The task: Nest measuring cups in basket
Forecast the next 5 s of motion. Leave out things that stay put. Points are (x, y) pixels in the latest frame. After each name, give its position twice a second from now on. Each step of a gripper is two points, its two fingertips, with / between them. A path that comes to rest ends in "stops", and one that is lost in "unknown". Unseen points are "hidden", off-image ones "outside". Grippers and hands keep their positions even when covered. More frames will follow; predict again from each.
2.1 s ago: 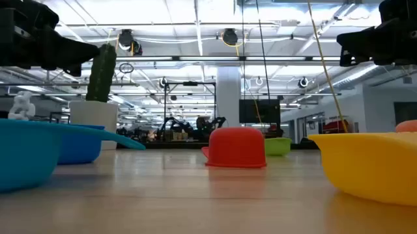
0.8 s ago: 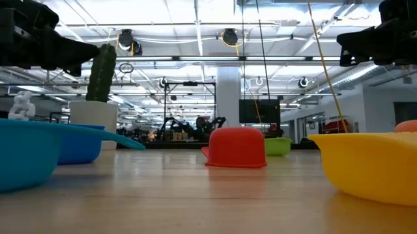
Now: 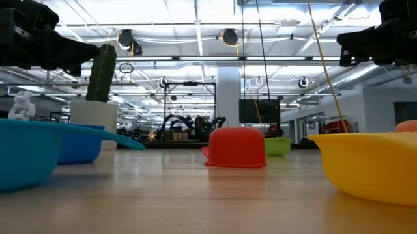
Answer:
robot's left gripper: (100, 51)/(97, 49) (100, 51)/(97, 49) (100, 51)/(97, 50) (100, 51)/(97, 49) (100, 51)/(97, 49) (100, 51)/(97, 49) (100, 51)/(97, 49) (100, 36)/(98, 32) (117, 16)/(115, 13) (145, 21)/(143, 19) (151, 8)/(149, 5)
robot's right gripper: (340, 41)/(340, 41) (340, 40)/(340, 40) (340, 40)/(340, 40) (336, 16)/(336, 16) outside (290, 29)/(290, 29) (291, 51)/(291, 52) (307, 73)/(307, 73) (320, 107)/(316, 109) (340, 127)/(323, 134) (352, 130)/(331, 138)

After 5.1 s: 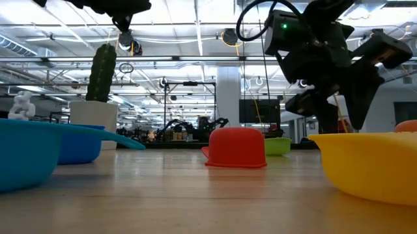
orange measuring cup: (408, 140) (408, 140) (408, 140) (410, 140) (411, 140) (411, 138) (390, 124) (312, 74) (254, 50) (232, 48) (227, 55)
robot's left gripper: (152, 6)/(150, 3) (160, 11)/(159, 8) (162, 14)/(160, 11) (162, 13)/(160, 10) (162, 13)/(160, 10) (162, 13)/(160, 10) (163, 9)/(162, 6) outside outside outside (186, 8)/outside
robot's right gripper: (352, 132)/(331, 140) (349, 146)/(327, 153) (365, 156)/(345, 163) (350, 155)/(338, 159) (350, 153)/(338, 158) (349, 155)/(348, 155) (329, 118)/(329, 118) (286, 43)/(286, 43) (264, 11)/(264, 11) (257, 23)/(257, 23) (252, 34)/(252, 34)

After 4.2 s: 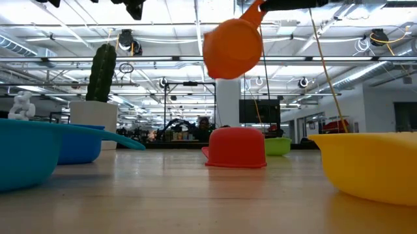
orange measuring cup: (235, 44) (230, 51) (225, 58) (222, 60) (222, 56) (221, 48) (216, 49) (195, 63) (164, 75) (113, 52) (62, 28)
robot's left gripper: outside outside (195, 17)/(193, 5) (208, 39)/(205, 26) (209, 46)/(202, 35) (210, 53)/(201, 44) (209, 53)/(204, 50) (189, 63)/(189, 63) (165, 80)/(164, 80) (151, 76)/(151, 76) (86, 46)/(86, 45)
robot's right gripper: (259, 11)/(259, 11) (255, 28)/(255, 28) (250, 31)/(250, 31) (249, 28)/(249, 28) (249, 25)/(249, 25) (249, 18)/(249, 18) (248, 18)/(248, 18) (249, 42)/(249, 37) (250, 49)/(250, 44) (250, 51)/(251, 47) (251, 58)/(252, 55)

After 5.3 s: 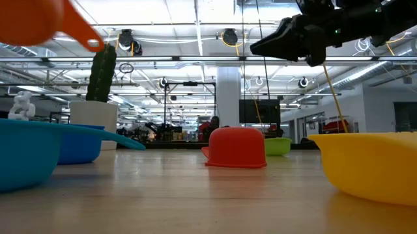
robot's left gripper: outside outside outside outside outside outside outside (67, 50)/(67, 47) (114, 64)/(119, 57) (100, 96)/(106, 89) (87, 110)/(98, 102)
robot's right gripper: (250, 51)/(249, 48) (250, 46)/(248, 44) (250, 46)/(248, 44) (250, 47)/(249, 45) (250, 49)/(249, 47) (251, 51)/(249, 49) (252, 51)/(250, 50) (259, 70)/(255, 68) (262, 79)/(258, 76) (259, 84)/(255, 80) (257, 85)/(253, 82)

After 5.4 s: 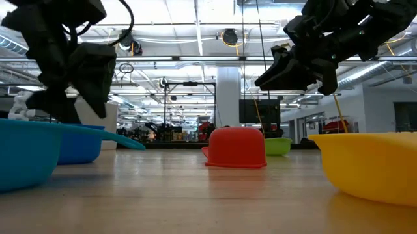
dark blue measuring cup: (72, 144) (58, 140) (53, 143) (54, 143) (54, 143) (55, 143) (55, 143) (55, 143) (54, 143) (52, 143) (48, 141)
robot's left gripper: (83, 133)/(104, 118) (96, 142)/(109, 124) (95, 135)/(99, 126) (109, 111)/(111, 102) (70, 97)/(69, 86) (50, 120)/(48, 112) (52, 122)/(51, 115) (52, 122)/(51, 115) (55, 124)/(55, 117) (59, 125)/(60, 118) (63, 120)/(63, 113)
robot's right gripper: (258, 87)/(254, 84) (259, 88)/(255, 85) (258, 83)/(254, 81) (220, 55)/(216, 55) (144, 101)/(143, 94) (123, 138)/(122, 118) (122, 141)/(122, 121) (118, 141)/(115, 121) (108, 137)/(106, 121) (109, 139)/(107, 124) (104, 138)/(101, 123)

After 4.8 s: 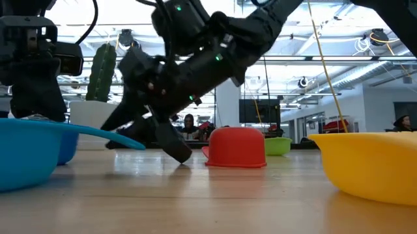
dark blue measuring cup: (50, 142) (45, 139) (39, 136) (52, 132) (47, 129) (59, 111) (83, 80) (123, 35) (156, 1) (160, 1) (125, 1)
robot's left gripper: (63, 121)/(63, 113) (64, 121)/(64, 113) (60, 133)/(61, 127) (61, 138)/(62, 132) (70, 131)/(70, 124) (90, 88)/(88, 81) (96, 72)/(93, 66) (106, 56)/(103, 52) (130, 51)/(125, 49) (129, 27)/(121, 12) (99, 5)/outside
robot's right gripper: (105, 146)/(102, 131) (93, 131)/(90, 116) (88, 134)/(85, 118) (86, 136)/(83, 122) (75, 124)/(75, 123) (93, 108)/(93, 108) (104, 86)/(104, 86) (154, 42)/(154, 42) outside outside outside

